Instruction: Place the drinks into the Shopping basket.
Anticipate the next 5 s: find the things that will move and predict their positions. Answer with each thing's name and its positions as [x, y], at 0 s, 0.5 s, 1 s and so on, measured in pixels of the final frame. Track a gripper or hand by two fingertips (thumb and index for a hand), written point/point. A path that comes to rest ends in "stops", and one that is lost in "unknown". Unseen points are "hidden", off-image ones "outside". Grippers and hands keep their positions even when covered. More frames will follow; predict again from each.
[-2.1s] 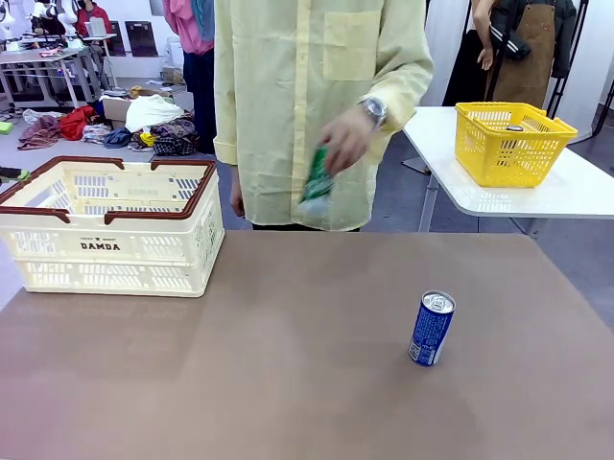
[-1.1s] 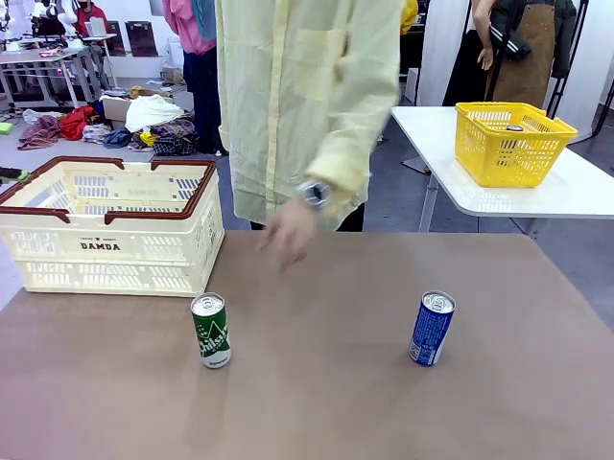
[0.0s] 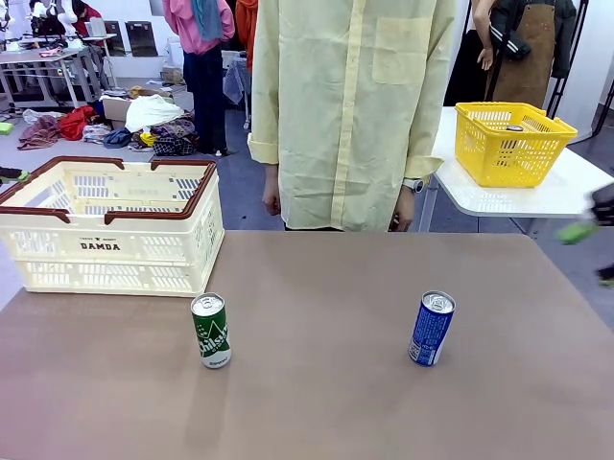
blue drink can: [432, 329] [432, 329] [432, 329] [432, 329] [432, 329] [432, 329] [432, 329] [431, 329] [431, 328] [443, 305] [445, 266]
hand on the left: [278, 211]/[272, 214] [269, 211]/[262, 214] [265, 212]/[258, 215] [265, 214]/[258, 217] stops
hand on the right: [391, 226]/[398, 231] [387, 218]/[393, 221] [379, 219]/[385, 222] [370, 221]/[376, 224] stops
robot's right gripper: [599, 282]/[563, 240] [459, 307]/[407, 295] [449, 304]/[396, 303] [477, 293]/[423, 291] [482, 291]/[428, 290] [476, 299]/[423, 298] [461, 317]/[410, 316] [459, 323]/[412, 323] [447, 323]/[416, 323] [450, 312]/[419, 311] [494, 248]/[458, 245]

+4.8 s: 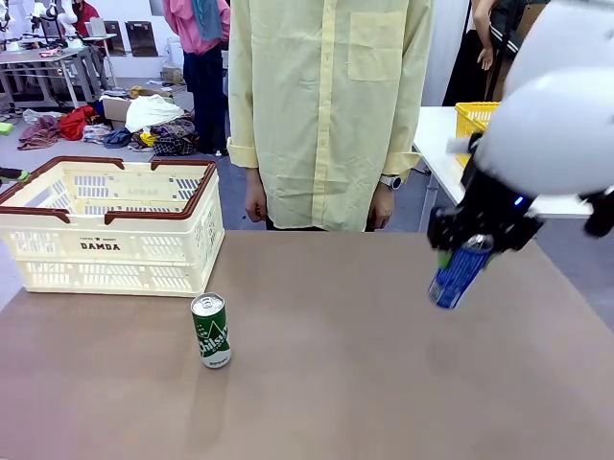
blue drink can: [461, 270] [420, 260] [379, 249] [334, 257] [287, 275] [268, 284] stops
robot's right gripper: [476, 269]/[442, 267] [489, 261]/[453, 258] [464, 250]/[429, 250] [320, 245]/[291, 253] [279, 278]/[253, 289] [285, 267]/[258, 275] [289, 265]/[252, 275] [313, 225]/[266, 232] [486, 206]/[446, 183] [563, 257]/[569, 205] [553, 265]/[561, 214]

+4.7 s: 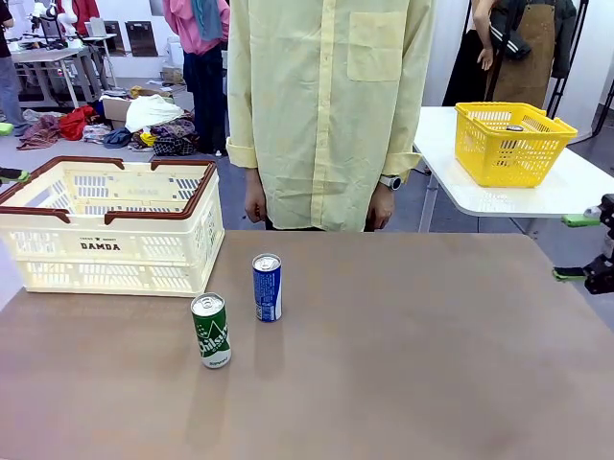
robot's left gripper: [10, 133]/[25, 175] [10, 133]/[25, 175] [38, 150]/[42, 192] [193, 104]/[165, 138] [243, 200]/[202, 197] [260, 209]/[220, 210] [293, 208]/[249, 203] [274, 268]/[222, 267] [275, 266]/[223, 265] [278, 253]/[229, 253] [286, 257]/[242, 256]

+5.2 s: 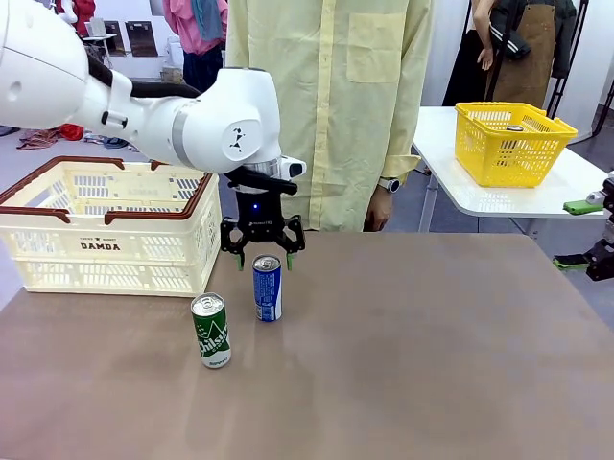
blue drink can: [268, 287] [268, 287] [268, 287] [271, 288] [271, 288] [261, 249] [251, 231] [234, 206] [178, 164] [120, 155] [143, 183]
robot's left gripper: [288, 266]/[244, 266] [292, 282]/[248, 282] [290, 288]/[246, 288] [288, 291]/[255, 291] [285, 291]/[257, 291] [278, 251]/[248, 252] [252, 209]/[219, 210] [263, 218]/[230, 218] [188, 157]/[159, 159] [127, 155]/[102, 159] [157, 183]/[132, 187]

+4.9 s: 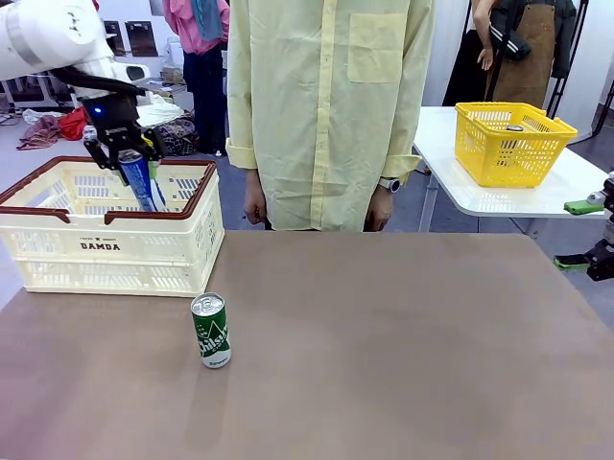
blue drink can: [142, 183] [145, 184] [155, 207] [160, 216] [165, 233] [165, 245] stops
hand on the left: [263, 220]/[256, 223] [263, 218]/[256, 221] [262, 213]/[255, 216] [263, 211]/[256, 214] [264, 211]/[257, 214] [264, 211]/[257, 214] [266, 212]/[258, 215] [272, 215]/[264, 218] [281, 218]/[273, 222] [304, 225]/[298, 229] [306, 224]/[299, 229]
hand on the right: [368, 226]/[374, 230] [368, 225]/[374, 229] [366, 219]/[373, 224] [368, 216]/[374, 219] [368, 216]/[374, 219] [369, 215]/[375, 219] [371, 216]/[377, 220] [378, 213]/[383, 216] [389, 206]/[391, 209] [453, 119]/[468, 121] [501, 132]/[513, 133]
robot's left gripper: [153, 180]/[128, 184] [156, 180]/[131, 184] [168, 209]/[145, 211] [172, 213]/[149, 215] [173, 212]/[143, 215] [176, 204]/[138, 207] [170, 186]/[133, 192] [141, 131]/[121, 165] [16, 133]/[43, 186] stops

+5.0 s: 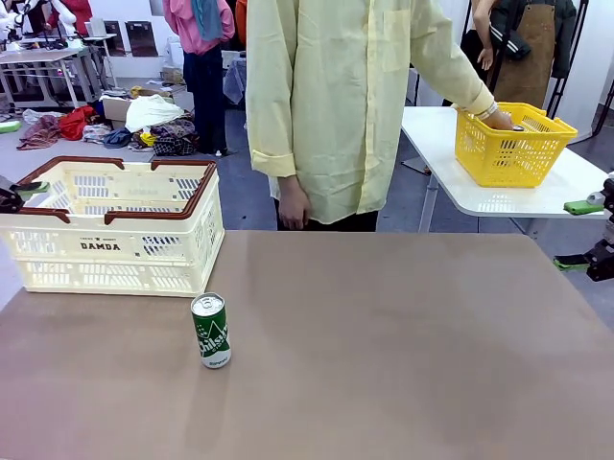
blue drink can: [511, 144] [447, 168] [382, 193] [336, 250] [318, 356] stops
hand on the left: [306, 224]/[299, 229] [282, 220]/[275, 224] [258, 216]/[251, 219] [244, 214]/[237, 216] outside outside outside [266, 208]/[260, 211] [276, 208]/[271, 210] [275, 211]/[269, 214] [271, 212]/[264, 215]
hand on the right: [501, 132]/[513, 133] [438, 155]/[449, 170] [375, 179]/[386, 206] [326, 237]/[332, 273] [299, 347]/[294, 386] [303, 343]/[302, 385] [318, 251]/[331, 259] [381, 214]/[386, 223] [392, 216]/[397, 224] [386, 213]/[391, 220] [380, 215]/[386, 221]
robot's left gripper: [17, 130]/[45, 184] [20, 132]/[46, 186] [126, 165]/[109, 203] [205, 240]/[161, 237] [16, 152]/[1, 192] outside outside [157, 209]/[125, 226] [227, 289]/[181, 280] stops

